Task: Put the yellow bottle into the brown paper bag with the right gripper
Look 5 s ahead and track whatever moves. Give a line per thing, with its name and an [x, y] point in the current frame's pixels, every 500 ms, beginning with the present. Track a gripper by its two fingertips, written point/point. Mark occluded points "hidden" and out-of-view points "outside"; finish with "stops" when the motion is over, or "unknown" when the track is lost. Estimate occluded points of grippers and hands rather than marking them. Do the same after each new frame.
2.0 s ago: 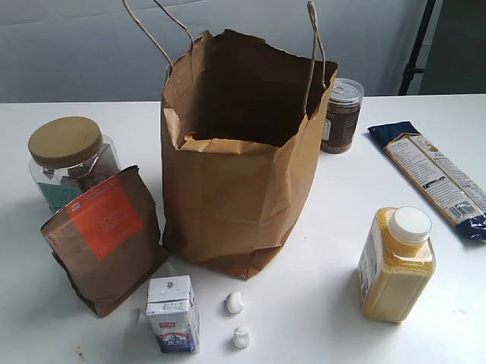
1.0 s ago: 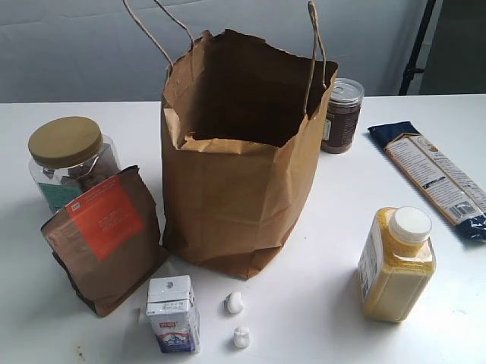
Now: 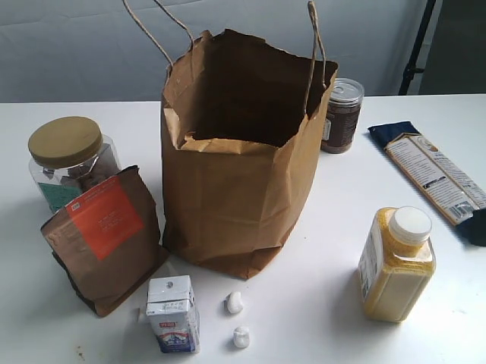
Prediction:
yellow bottle with white cap: [396, 265] [396, 265] [396, 265] [394, 249] [389, 206] [346, 101] [289, 50] [264, 90] [265, 143] [252, 160] [249, 165]
brown paper bag with handles: [243, 152] [243, 152] [243, 152] [243, 152] [243, 152] [243, 152] [244, 152] [257, 154] [273, 154] [266, 152] [266, 150]
robot's right gripper: [477, 231]/[477, 231] [422, 207]/[480, 203] [367, 246]/[429, 241] [370, 246]/[416, 245] [401, 185]/[446, 188] [358, 35]/[395, 50] outside/[283, 10] [240, 58]/[279, 59] [241, 103]/[277, 101] [223, 84]/[264, 88] [248, 19]/[250, 19]

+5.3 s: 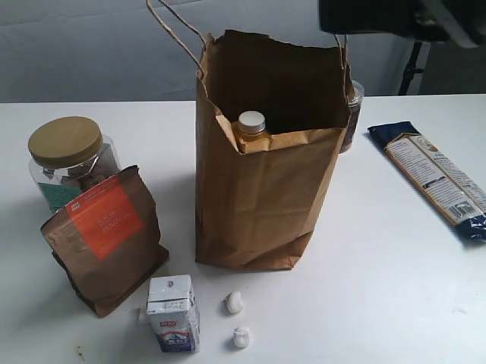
robot's right gripper: [334, 11]/[334, 11] [450, 112]/[450, 112] outside outside stops

